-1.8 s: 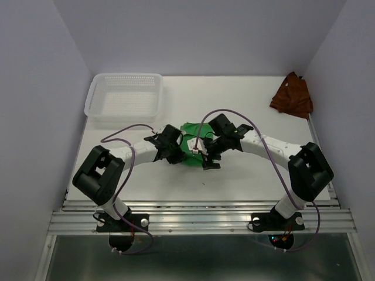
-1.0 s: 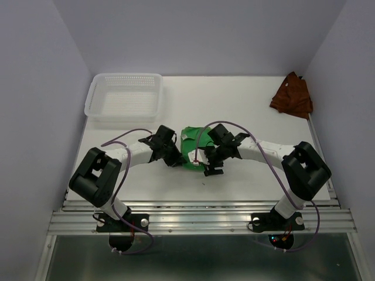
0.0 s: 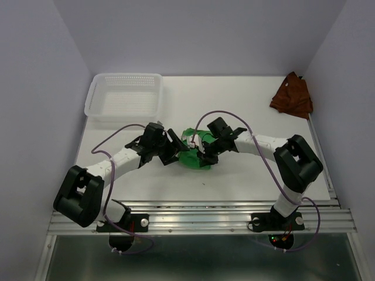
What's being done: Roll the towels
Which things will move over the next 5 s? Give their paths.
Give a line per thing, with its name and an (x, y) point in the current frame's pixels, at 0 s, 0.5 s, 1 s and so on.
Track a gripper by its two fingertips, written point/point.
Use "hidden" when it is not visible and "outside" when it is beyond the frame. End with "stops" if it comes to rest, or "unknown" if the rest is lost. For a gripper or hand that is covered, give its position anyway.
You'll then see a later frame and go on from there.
robot's left gripper: (178, 158)/(189, 149) (174, 159)/(185, 150) (177, 156)/(189, 148) (180, 156)/(187, 152) (183, 152)/(186, 150) (183, 154)/(186, 153) (186, 156)/(188, 155) (184, 159)/(187, 157) (183, 160)/(185, 158) (183, 159)/(185, 158) (178, 159)/(187, 152)
robot's right gripper: (199, 166)/(199, 164) (199, 163)/(199, 162) (199, 159)/(200, 159) (200, 159)/(200, 158) (201, 148)/(202, 136) (192, 125)/(196, 107) (190, 150)/(199, 131) (192, 176)/(199, 157) (195, 177)/(202, 158) (198, 170)/(199, 166) (196, 169)/(197, 167)

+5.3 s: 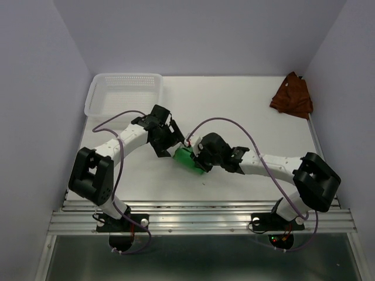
robot's left gripper: (171, 155)/(186, 145) (166, 150)/(181, 139) (168, 151)/(182, 140) (174, 154)/(189, 144) (176, 156)/(187, 150) (178, 154)/(187, 149) (178, 155)/(187, 150) (179, 155)/(188, 150) (177, 157)/(191, 149) (175, 152)/(191, 143) (172, 157)/(188, 147)
robot's right gripper: (195, 165)/(196, 164) (193, 160)/(194, 159) (191, 159)/(192, 159) (194, 157)/(195, 157) (194, 156)/(200, 157) (190, 156)/(200, 148) (187, 164)/(197, 151) (189, 171)/(198, 157) (196, 161)/(197, 159) (191, 163)/(193, 162) (193, 159)/(195, 159)

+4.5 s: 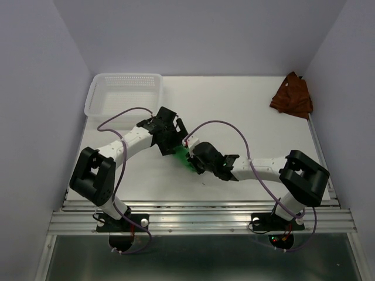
green towel: (189, 156) (191, 154) (193, 151) (195, 150) (197, 149) (198, 147) (194, 136) (173, 101) (142, 79) (139, 82) (144, 91)
robot's left gripper: (175, 152)/(191, 143) (172, 157)/(188, 147) (177, 154)/(192, 144) (184, 155)/(197, 146) (188, 154)/(201, 146) (195, 150)/(201, 146) (191, 141)/(197, 137) (170, 97)/(175, 93) (143, 73)/(147, 74) (136, 93)/(139, 93) (144, 100)/(147, 100)
robot's right gripper: (191, 163)/(193, 162) (193, 159)/(195, 159) (197, 156)/(198, 157) (201, 155)/(202, 156) (203, 154)/(204, 155) (203, 154)/(206, 156) (207, 141)/(219, 142) (219, 132)/(234, 133) (216, 129)/(232, 130) (218, 132)/(235, 133) (218, 133)/(235, 134)

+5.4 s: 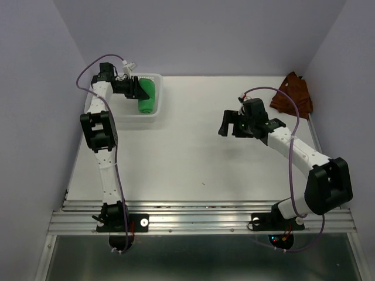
robot's left gripper: (146, 97)/(149, 97) (146, 102)/(150, 102) (146, 101)/(150, 101) (141, 100)/(151, 99) (140, 98)/(151, 96) (138, 89)/(149, 86) (143, 85)/(154, 83) (147, 85)/(158, 83) (143, 82)/(155, 79) (119, 65)/(136, 60) (119, 101)/(136, 92)
robot's right gripper: (219, 133)/(236, 133) (218, 133)/(235, 134) (217, 134)/(235, 135) (216, 134)/(234, 136) (216, 135)/(232, 136) (215, 136)/(232, 137) (215, 135)/(231, 137) (215, 135)/(232, 137) (215, 133)/(232, 134) (247, 96)/(264, 104) (279, 96)/(294, 105)

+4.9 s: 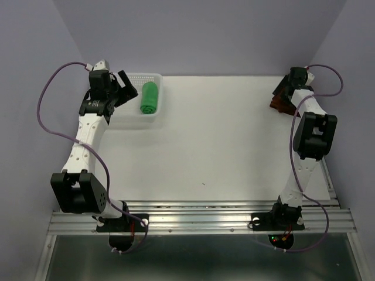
brown towel: (292, 97) (292, 98) (292, 100) (292, 100) (291, 99) (245, 94) (215, 124) (214, 146) stops
robot's left gripper: (118, 99)/(136, 90) (119, 98)/(136, 89) (128, 102)/(144, 93) (136, 106)/(151, 98) (139, 110)/(154, 101) (140, 117)/(155, 109) (142, 124)/(157, 117) (169, 142)/(185, 138) (183, 167)/(198, 165) (191, 163)/(191, 163) (191, 157)/(191, 157)
robot's right gripper: (279, 96)/(294, 105) (288, 101)/(288, 101) (270, 68)/(270, 68) (271, 77)/(290, 84) (287, 114)/(289, 115) (250, 80)/(250, 80) (253, 119)/(272, 122) (251, 129)/(270, 132) (234, 153)/(251, 156) (234, 154)/(251, 158) (224, 165)/(242, 166)

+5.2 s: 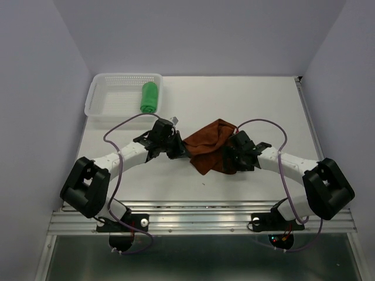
brown towel: (213, 146) (212, 147) (211, 147) (211, 147) (207, 138) (201, 118) (213, 108) (223, 140) (222, 152) (223, 146) (223, 153)
robot's left gripper: (190, 154)/(190, 154) (181, 138)/(181, 138) (177, 134)/(177, 134) (175, 134)/(175, 134) (163, 121)/(163, 121) (137, 88)/(137, 88) (131, 89)/(131, 89) (138, 112)/(138, 112) (164, 127)/(164, 127) (164, 119)/(164, 119) (162, 136)/(162, 136)
robot's right gripper: (223, 169)/(241, 169) (221, 167)/(238, 168) (199, 175)/(217, 171) (201, 177)/(207, 176) (229, 152)/(229, 152) (286, 110)/(286, 110) (308, 95)/(308, 95) (316, 110)/(316, 110) (285, 127)/(285, 127) (286, 122)/(286, 122) (289, 139)/(289, 139)

